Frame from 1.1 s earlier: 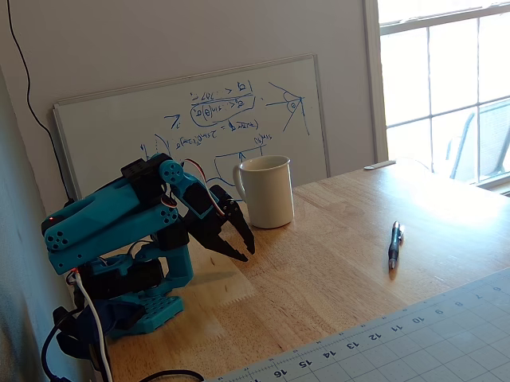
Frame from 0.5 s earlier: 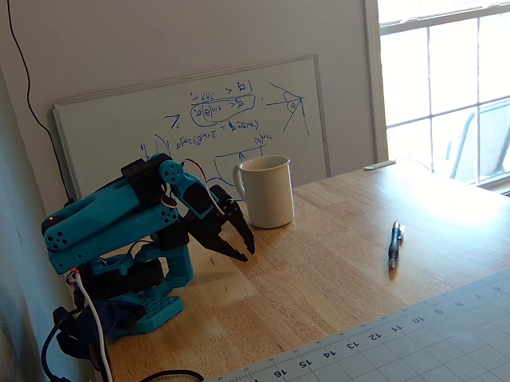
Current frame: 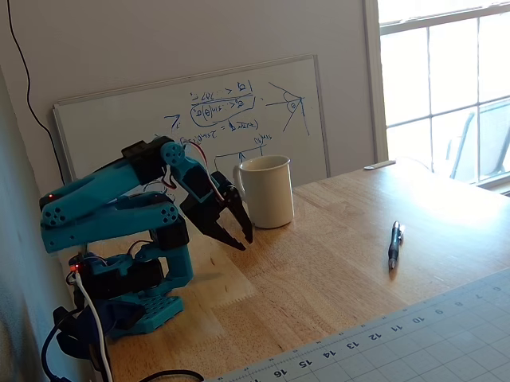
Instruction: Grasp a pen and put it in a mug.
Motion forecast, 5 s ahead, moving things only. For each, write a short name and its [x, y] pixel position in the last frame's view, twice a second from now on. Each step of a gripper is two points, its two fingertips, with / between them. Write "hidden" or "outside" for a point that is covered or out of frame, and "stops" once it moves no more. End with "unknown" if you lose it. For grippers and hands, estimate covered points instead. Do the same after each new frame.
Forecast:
dark pen with silver clip: [395, 245] [395, 245] [395, 245] [395, 245] [395, 245] [395, 245] [390, 243] [388, 204] [381, 153] [345, 93] [308, 88]
black robot gripper: [244, 249]/[251, 242] [270, 201]/[279, 196] [315, 216]/[335, 212] [359, 230]/[392, 228] [380, 242]/[416, 241] [384, 243]/[416, 243] [386, 242]/[401, 242] [388, 203]/[396, 201] [382, 152]/[388, 149] [343, 88]/[350, 88] [307, 83]/[313, 84]

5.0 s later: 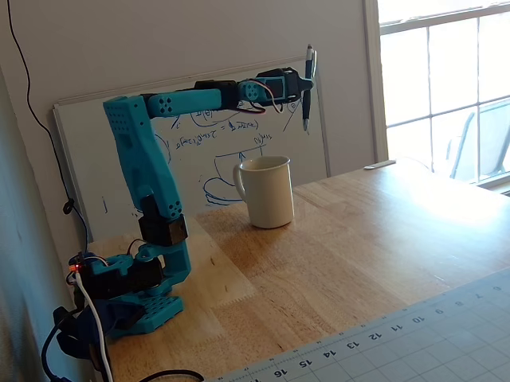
dark pen with silver clip: [308, 88] [283, 113] [268, 140] [264, 166] [263, 177] [264, 179] [266, 179] stops
black robot gripper: [307, 83]/[313, 84] [282, 109]/[288, 110] [268, 132]/[274, 133] [261, 138]/[269, 139] [261, 131]/[273, 132] [258, 150]/[273, 149] [253, 188]/[266, 181] [248, 226]/[260, 214] [247, 246]/[257, 234] [248, 255]/[257, 245] [249, 264]/[257, 256]

